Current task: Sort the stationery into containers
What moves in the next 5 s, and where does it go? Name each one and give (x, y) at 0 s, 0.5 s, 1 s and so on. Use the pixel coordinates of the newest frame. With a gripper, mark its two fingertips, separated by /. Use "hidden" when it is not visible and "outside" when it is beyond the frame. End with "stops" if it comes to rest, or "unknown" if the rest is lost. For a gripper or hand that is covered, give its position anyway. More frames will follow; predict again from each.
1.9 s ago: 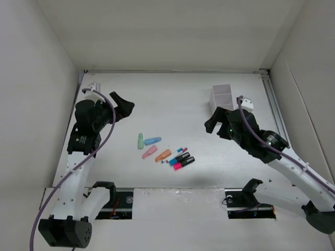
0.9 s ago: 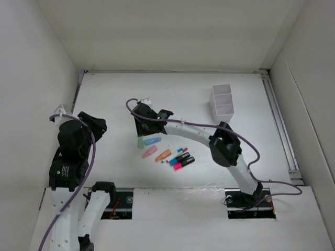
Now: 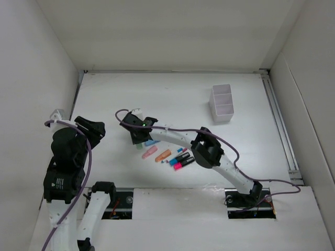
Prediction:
green translucent correction tape: (139, 141) (187, 79) (216, 81) hidden hidden hidden hidden hidden hidden hidden hidden
robot's left gripper: (95, 129)/(102, 122) (111, 131)/(118, 126) (118, 134)/(127, 129) (121, 134)/(130, 129) (121, 134)/(130, 129) (121, 134)/(130, 129) (117, 136)/(126, 130) stops
robot's right gripper: (136, 141)/(140, 140) (183, 75)/(187, 77) (224, 76)/(227, 79) (225, 84)/(228, 86) (221, 85)/(224, 88) (224, 81)/(228, 85) (173, 124)/(177, 125) (155, 143)/(164, 143) (151, 137)/(160, 139) (148, 133)/(156, 135) (150, 133)/(154, 134)

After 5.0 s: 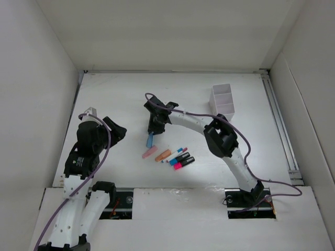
blue translucent correction tape: (150, 140) (149, 139) (149, 139) (149, 140) (169, 126) (215, 94) (227, 85) (222, 85) (218, 87) (221, 90) (223, 92)
robot's left gripper: (116, 134)/(125, 129) (115, 134)/(123, 128) (108, 132)/(117, 126) (109, 133)/(118, 127) (112, 132)/(121, 127) (118, 132)/(127, 127) stops
robot's right gripper: (150, 133)/(154, 134) (148, 132)/(154, 133) (148, 133)/(153, 133) (149, 134)/(152, 134) (162, 124)/(165, 124) (219, 82)/(221, 84) (238, 76)/(239, 78) (228, 79)/(229, 81) (226, 83)/(227, 85) (228, 82)/(231, 86) (219, 87)/(219, 87)

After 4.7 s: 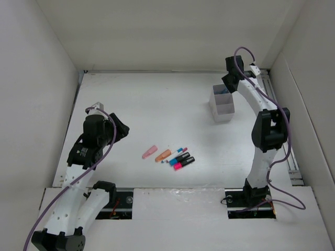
pink translucent correction tape: (150, 152) (150, 152) (150, 152) (149, 151) (148, 151) (152, 142) (160, 128) (222, 88) (226, 86) (223, 87) hidden
robot's left gripper: (118, 132)/(128, 128) (114, 127)/(124, 122) (109, 123)/(119, 117) (110, 125)/(121, 120) (110, 127)/(120, 121) (104, 128)/(115, 122) (112, 131)/(122, 125) (121, 132)/(131, 128) (122, 124)/(133, 120) stops
robot's right gripper: (228, 82)/(231, 87) (181, 110)/(181, 110) (150, 153)/(159, 152) (147, 150)/(157, 150) (146, 144)/(154, 144) (150, 143)/(154, 143) (161, 120)/(165, 121) (229, 81)/(232, 83) (234, 79)/(237, 82) (229, 82)/(232, 84) (226, 84)/(231, 88)

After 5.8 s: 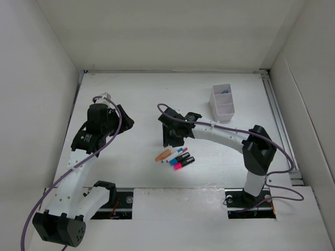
orange translucent correction tape: (163, 155) (163, 155) (163, 156) (162, 157) (158, 146) (195, 92) (221, 81) (226, 80) (223, 85) (222, 91) hidden
white pen with blue cap: (172, 155) (172, 155) (172, 155) (173, 156) (177, 151) (178, 148) stops
robot's left gripper: (122, 125)/(133, 121) (122, 125)/(133, 121) (122, 125)/(133, 121) (122, 125)/(133, 121) (123, 125)/(133, 121) (126, 124)/(136, 120) (132, 119)/(142, 116) stops
robot's right gripper: (165, 146)/(172, 146) (163, 153)/(171, 153) (161, 153)/(170, 153) (160, 153)/(168, 153) (160, 149)/(162, 149) (202, 84)/(204, 85) (239, 68)/(240, 69) (229, 76)/(230, 78) (227, 81)/(229, 83) (226, 83)/(229, 86) (195, 103)/(195, 103)

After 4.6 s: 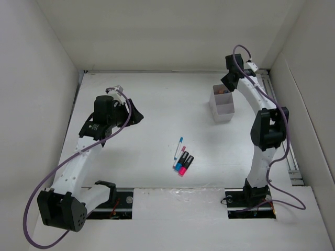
white pen with blue cap: (178, 148) (178, 148) (178, 148) (178, 147) (182, 137) (217, 101) (230, 87) (226, 93) (227, 99) stops
white pen with pink cap: (179, 157) (179, 157) (179, 157) (180, 157) (185, 159) stops
black highlighter with blue cap: (182, 161) (182, 161) (182, 161) (183, 161) (188, 165) stops
black highlighter with pink cap: (186, 165) (186, 165) (186, 165) (188, 166) (193, 169) stops
robot's left gripper: (132, 118)/(142, 116) (130, 119)/(140, 117) (129, 120)/(139, 119) (128, 120)/(139, 119) (129, 120)/(140, 119) (142, 110)/(152, 110) (145, 106)/(156, 106) (144, 111)/(154, 111) (143, 111)/(154, 111) (144, 113)/(154, 112) (142, 117)/(153, 116)
robot's right gripper: (226, 83)/(229, 87) (185, 110)/(187, 111) (175, 137)/(182, 137) (180, 141)/(182, 141) (179, 126)/(179, 126) (236, 81)/(236, 81) (241, 80)/(241, 80) (234, 86)/(234, 86) (232, 90)/(234, 92) (222, 94)/(223, 95) (187, 140)/(193, 141)

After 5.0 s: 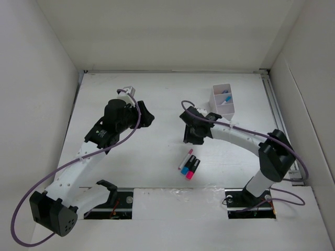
white pen with pink cap: (185, 159) (185, 159) (185, 160) (205, 96) (234, 87) (228, 91) (227, 96) hidden (224, 100) stops
black highlighter with blue cap: (188, 165) (188, 165) (201, 172) (201, 172) (201, 172) (201, 172) (201, 172) (201, 172) (201, 172) (201, 173) (191, 163)
black highlighter with pink cap: (193, 169) (193, 169) (214, 175) (217, 175) stops
robot's left gripper: (142, 117)/(153, 116) (142, 117)/(153, 116) (142, 117)/(153, 116) (143, 117)/(154, 117) (144, 118)/(155, 117) (144, 117)/(155, 117) (144, 117)/(155, 117) (143, 117)/(154, 117) (138, 109)/(149, 109) (131, 107)/(143, 106) (131, 109)/(143, 107)
robot's right gripper: (186, 142)/(193, 143) (188, 150)/(193, 151) (188, 150)/(188, 150) (213, 87)/(213, 87) (245, 79)/(245, 79) (239, 82)/(239, 82) (234, 85)/(238, 90) (208, 112)/(209, 112) (192, 165)/(205, 163) (193, 168)/(200, 166) (187, 157)/(191, 156)

